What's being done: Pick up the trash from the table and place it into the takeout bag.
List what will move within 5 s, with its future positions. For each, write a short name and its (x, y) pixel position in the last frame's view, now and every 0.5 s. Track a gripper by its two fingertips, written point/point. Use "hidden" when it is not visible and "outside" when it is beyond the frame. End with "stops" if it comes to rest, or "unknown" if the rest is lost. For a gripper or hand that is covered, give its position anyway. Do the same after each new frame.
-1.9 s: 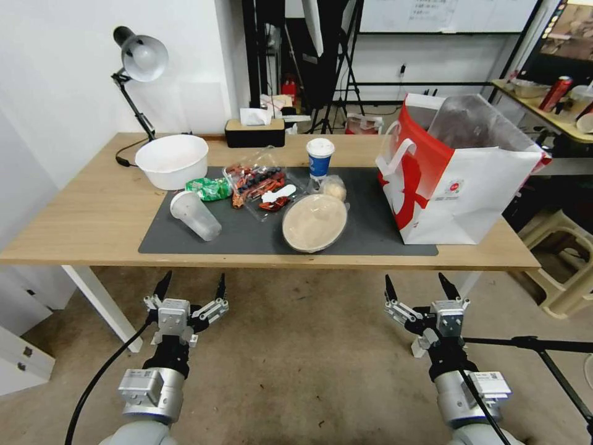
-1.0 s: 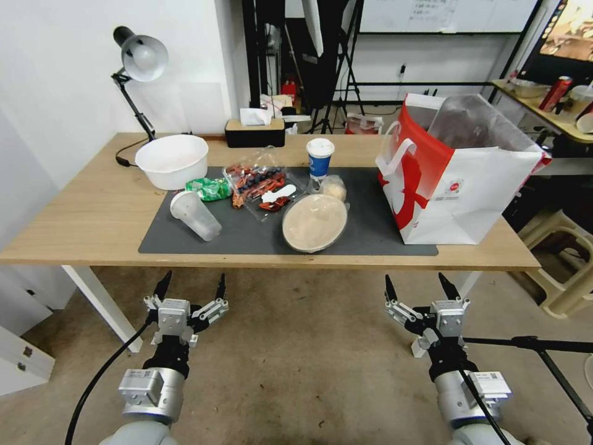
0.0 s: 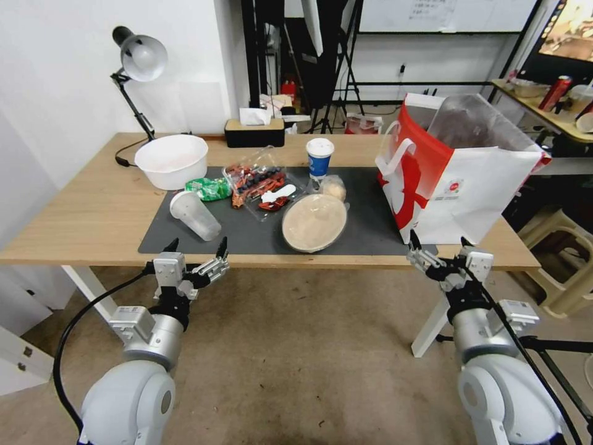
beige lidded takeout bowl: (314, 222) (314, 222) (314, 222) (316, 222) (319, 214) (346, 191) (410, 153) (473, 116) hidden hidden hidden
robot's right gripper: (458, 236)/(410, 229) (404, 232)/(368, 222) (350, 234)/(323, 217) (337, 237)/(323, 227) (335, 233)/(334, 232) (388, 163)/(388, 163) (524, 84)/(523, 83) (525, 100)/(512, 95) (482, 120)/(446, 106) (437, 211)/(388, 212) (423, 260)/(377, 258)

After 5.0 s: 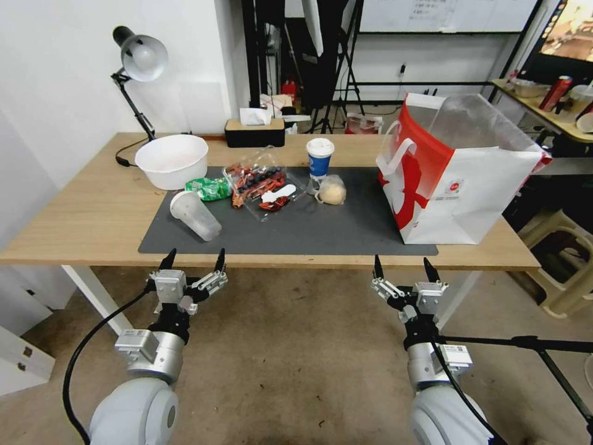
bun in clear plastic bag: (331, 190) (331, 190) (331, 190) (331, 190) (331, 190) (329, 189) (325, 188) (330, 185) (368, 129) (434, 77) (483, 96)
robot's right gripper: (424, 259)/(377, 256) (418, 240)/(374, 237) (388, 211)/(351, 207) (367, 199)/(334, 195) (361, 200)/(329, 197) (353, 196)/(321, 195) (343, 193)/(316, 193) (338, 193)/(328, 192) (335, 154)/(332, 154) (442, 79)/(439, 78) (498, 109)/(479, 106)

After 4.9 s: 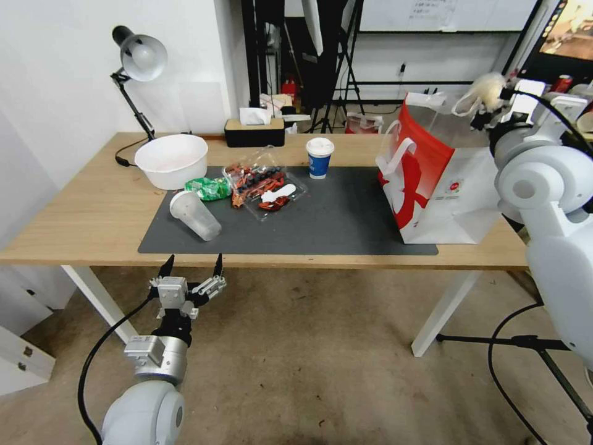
robot's right gripper: (495, 103)/(482, 101) (509, 117)/(470, 108) (510, 82)/(465, 66) (441, 131)/(393, 131) (433, 218)/(384, 222) (419, 262)/(373, 262) (415, 248)/(370, 247) (390, 210)/(351, 207) (365, 178)/(330, 175) (349, 164)/(316, 162) (339, 160)/(308, 159)

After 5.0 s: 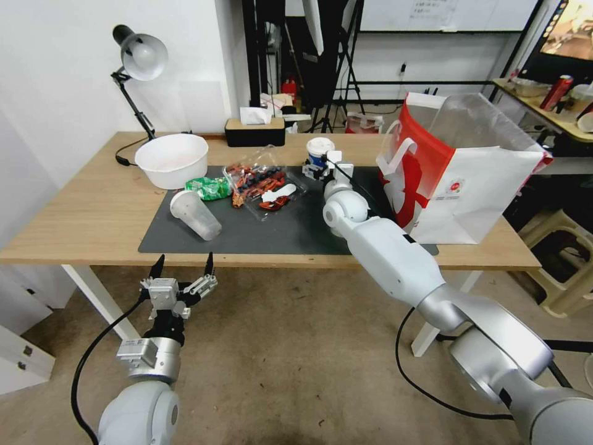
blue paper cup with white lid: (320, 158) (320, 158) (320, 158) (319, 157) (320, 141) (353, 100) (416, 84) (458, 98) (481, 117) hidden hidden
robot's left gripper: (166, 256)/(212, 254) (167, 259)/(212, 256) (169, 259)/(214, 257) (170, 260)/(215, 259) (171, 261)/(215, 260) (171, 262)/(216, 261) (173, 261)/(219, 260) (178, 262)/(223, 262) (181, 262)/(226, 264) stops
robot's right gripper: (339, 160)/(308, 159) (334, 160)/(303, 160) (333, 159)/(304, 160) (327, 160)/(311, 160) (320, 144)/(320, 144) (348, 99)/(348, 99) (420, 73)/(419, 73) (478, 104)/(478, 104) (481, 123)/(475, 108) (488, 135)/(473, 99) (495, 130)/(477, 90)

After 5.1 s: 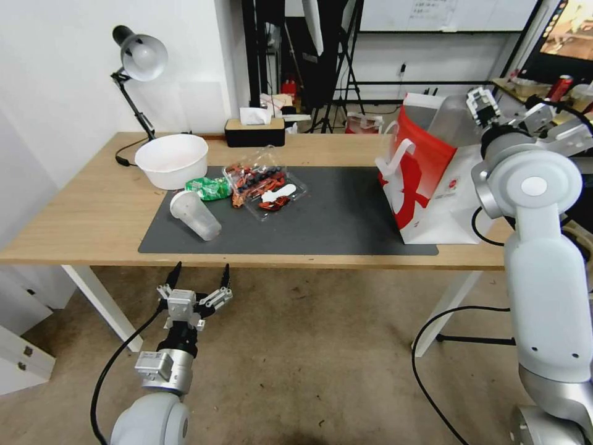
robot's left gripper: (182, 263)/(228, 265) (183, 263)/(228, 265) (183, 263)/(228, 265) (182, 263)/(227, 265) (183, 263)/(228, 265) (183, 250)/(227, 249) (189, 240)/(227, 227) (191, 230)/(226, 215) (191, 228)/(226, 214) (186, 230)/(219, 217) (189, 228)/(209, 221)
robot's right gripper: (494, 121)/(477, 80) (462, 119)/(420, 103) (427, 174)/(376, 177) (430, 245)/(381, 245) (431, 262)/(383, 260) (429, 263)/(382, 260) (428, 263)/(380, 261) (426, 264)/(379, 261) stops

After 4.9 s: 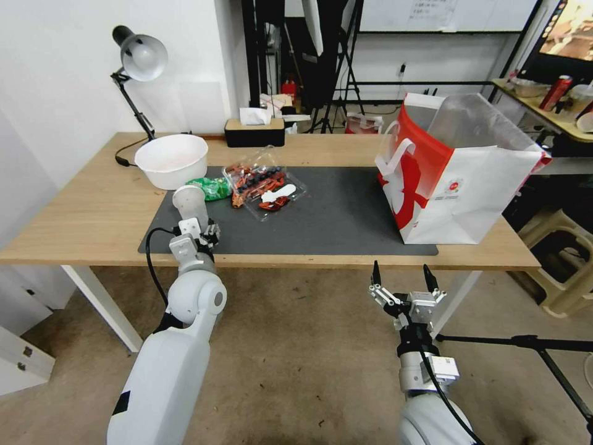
translucent plastic cup: (193, 210) (191, 206) (254, 157) (317, 108) (377, 86) (437, 82) (496, 78) hidden hidden hidden hidden
robot's left gripper: (189, 229)/(211, 221) (188, 224)/(209, 218) (231, 171)/(252, 173) (301, 137)/(322, 145) (383, 93)/(406, 105) (459, 78)/(484, 90) (466, 95)/(492, 110) (429, 77)/(474, 96) (335, 98)/(373, 109) (263, 125)/(297, 132) (217, 162)/(251, 168)

